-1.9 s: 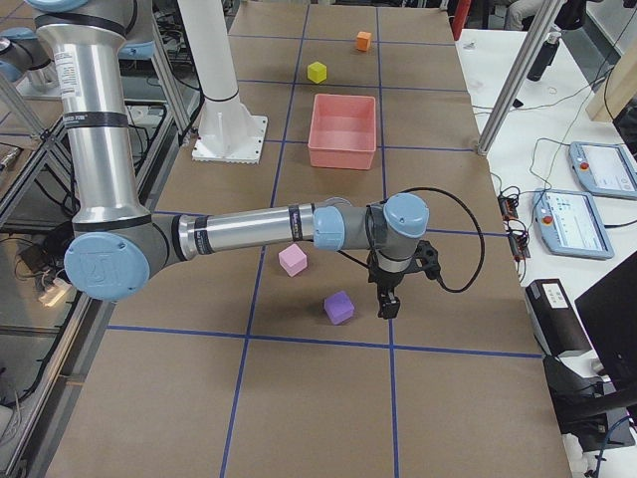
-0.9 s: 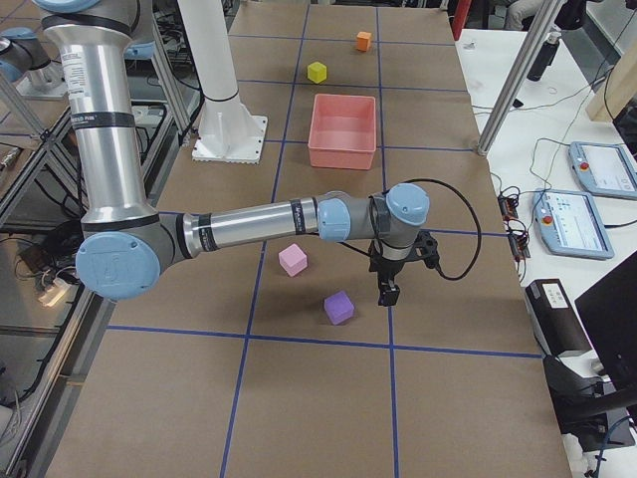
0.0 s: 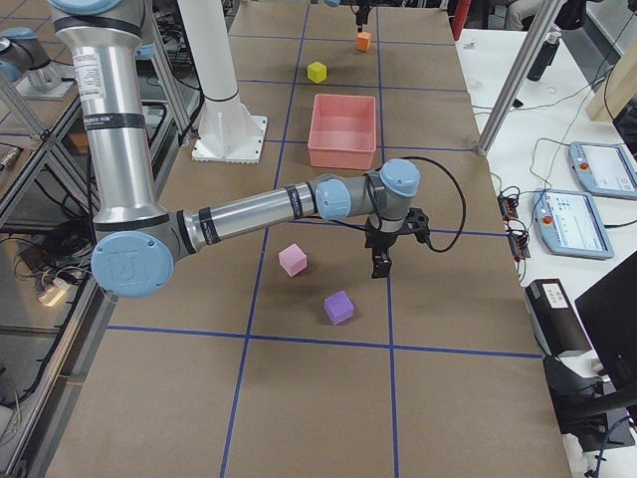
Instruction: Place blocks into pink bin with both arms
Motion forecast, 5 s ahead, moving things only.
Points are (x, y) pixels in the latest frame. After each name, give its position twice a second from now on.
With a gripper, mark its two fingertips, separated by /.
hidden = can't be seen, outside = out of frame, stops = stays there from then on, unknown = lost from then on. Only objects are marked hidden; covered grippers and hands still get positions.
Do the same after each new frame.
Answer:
orange block: (363, 41) (363, 41) (365, 41) (366, 42) (368, 56) (363, 78) (351, 112) (352, 128) (354, 137) stops
robot's left gripper: (363, 24)/(358, 31) (365, 33)/(360, 41) (363, 38)/(358, 44) (367, 39)/(363, 43) (369, 44)/(368, 48) (361, 75)/(363, 78) (349, 99)/(351, 104) (345, 84)/(346, 92) (356, 44)/(351, 52) (365, 24)/(357, 30) (365, 21)/(358, 27)
robot's right gripper: (369, 249)/(376, 276) (368, 249)/(375, 277) (368, 249)/(375, 277) (368, 249)/(375, 277) (368, 249)/(375, 276) (368, 247)/(375, 275) (368, 244)/(377, 271) (360, 239)/(372, 265) (338, 235)/(352, 260) (308, 238)/(322, 262) (296, 240)/(309, 262)

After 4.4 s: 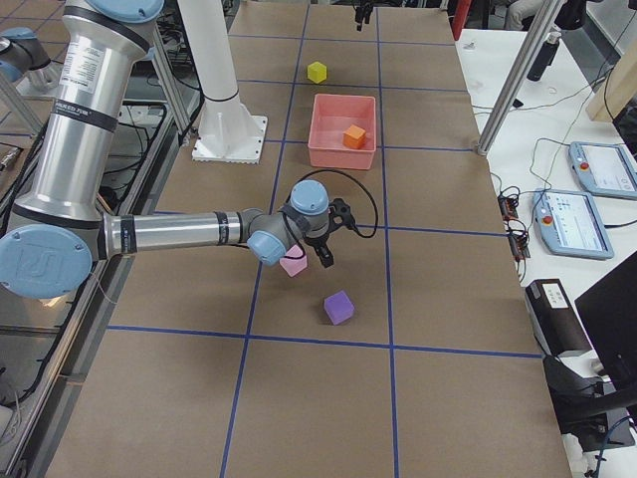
pink block: (293, 260) (293, 260) (300, 250) (308, 238) (315, 227) (346, 163) (349, 151) stops
robot's left gripper: (364, 25)/(357, 32) (365, 21)/(358, 27) (365, 21)/(358, 28) (365, 22)/(358, 28) (365, 22)/(358, 28) (365, 22)/(358, 28) (366, 23)/(359, 29) (366, 27)/(361, 33) (363, 39)/(357, 45) (351, 50)/(342, 57) (336, 54)/(325, 62)
robot's right gripper: (312, 237)/(325, 262) (297, 240)/(310, 262) (288, 246)/(302, 266) (287, 250)/(297, 264) (312, 220)/(320, 233) (347, 159)/(351, 172) (352, 119)/(354, 132) (341, 117)/(341, 135) (338, 120)/(339, 137) (356, 138)/(363, 156) (366, 163)/(378, 182)

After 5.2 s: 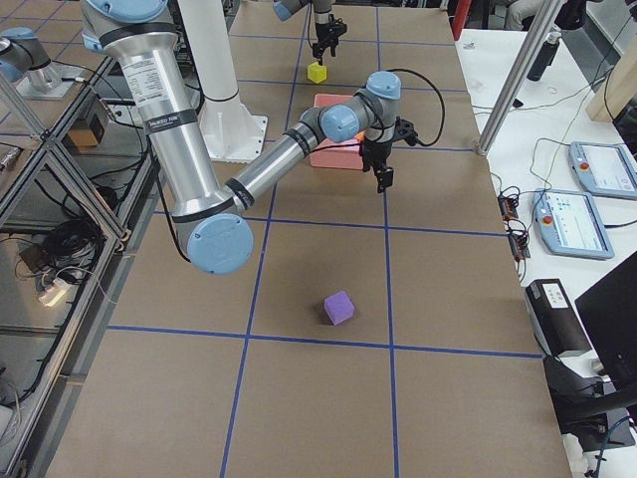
yellow block: (317, 72) (317, 72) (317, 72) (317, 72) (317, 71) (320, 71) (323, 70) (330, 80) (329, 103) (325, 129) (324, 132)
robot's left gripper: (331, 57)/(320, 65) (326, 61)/(313, 69) (322, 64)/(309, 72) (320, 68)/(307, 75) (319, 72)/(308, 78) (316, 69)/(308, 73) (322, 71)/(315, 75) (328, 81)/(324, 87) (338, 76)/(334, 86) (347, 66)/(342, 76) (348, 66)/(343, 75)
robot's right gripper: (366, 172)/(380, 191) (366, 176)/(381, 195) (367, 177)/(381, 196) (366, 180)/(380, 199) (365, 181)/(379, 201) (364, 188)/(379, 208) (357, 212)/(375, 231) (349, 242)/(369, 262) (337, 267)/(357, 289) (334, 285)/(352, 308) (333, 292)/(349, 317)

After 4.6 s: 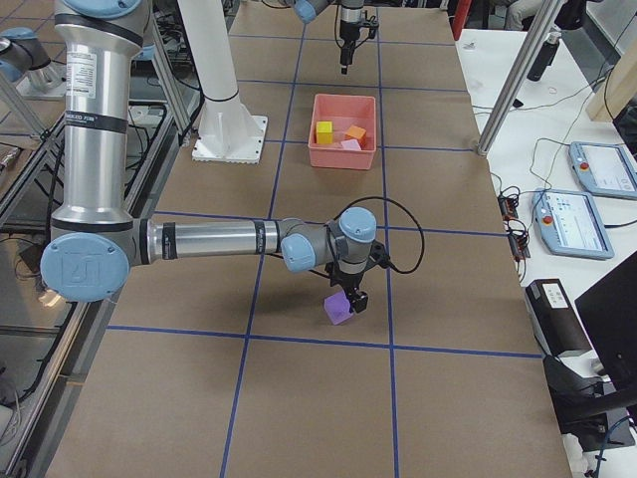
purple block: (338, 308) (338, 308) (338, 308) (338, 308) (338, 309) (338, 308) (340, 305) (341, 302) (348, 253) (358, 188) (361, 137)
robot's left gripper: (347, 66)/(342, 75) (348, 66)/(343, 75) (348, 66)/(343, 75) (347, 66)/(342, 76) (347, 67)/(342, 76) (347, 67)/(342, 76) (347, 67)/(342, 76) (348, 67)/(343, 76) (360, 48)/(352, 58) (369, 21)/(360, 31) (362, 4)/(358, 15)
robot's right gripper: (334, 286)/(352, 310) (333, 292)/(349, 317) (335, 295)/(349, 320) (336, 294)/(350, 320) (337, 283)/(351, 308) (336, 288)/(351, 313) (331, 293)/(347, 317) (332, 296)/(344, 313) (358, 257)/(367, 273) (368, 180)/(372, 196) (358, 125)/(358, 139)

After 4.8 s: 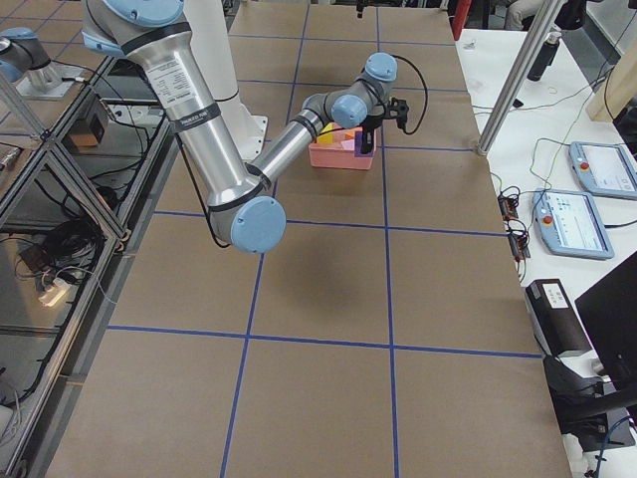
purple block: (364, 144) (354, 123) (343, 102) (353, 116) stops
robot's left gripper: (363, 7)/(358, 18) (362, 3)/(358, 14) (362, 3)/(358, 14) (362, 3)/(358, 14) (360, 4)/(356, 14) outside/(350, 3) outside outside stops
robot's right gripper: (364, 138)/(364, 153) (350, 105)/(349, 118) (344, 93)/(340, 104) (343, 87)/(338, 102) (364, 97)/(362, 112) (391, 130)/(396, 148) (411, 174)/(422, 195) (405, 220)/(416, 247) (376, 258)/(383, 289) (341, 278)/(345, 311) (339, 281)/(342, 314)

